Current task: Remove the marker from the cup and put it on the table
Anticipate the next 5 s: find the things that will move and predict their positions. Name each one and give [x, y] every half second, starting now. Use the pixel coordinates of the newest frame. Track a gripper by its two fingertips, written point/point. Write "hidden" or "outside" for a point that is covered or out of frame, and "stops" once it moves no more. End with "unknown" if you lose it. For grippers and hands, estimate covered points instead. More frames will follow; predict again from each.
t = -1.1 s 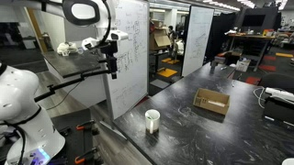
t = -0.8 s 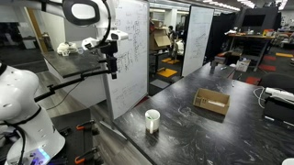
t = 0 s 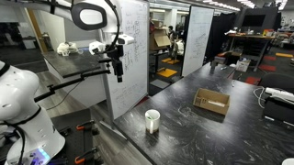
green marker: [152, 121] [152, 121] [152, 121] [152, 121] [152, 121] [152, 120] [153, 113] [155, 101] stops
gripper: [120, 81]/[117, 75] [140, 95]/[134, 87] [153, 106]/[148, 100] [155, 115]/[151, 109] [153, 120]/[150, 114] [150, 120]/[148, 116] [150, 117]/[149, 115] [154, 100]/[152, 99] [144, 98]/[142, 96] [145, 99]/[143, 98] [153, 101]/[152, 100]

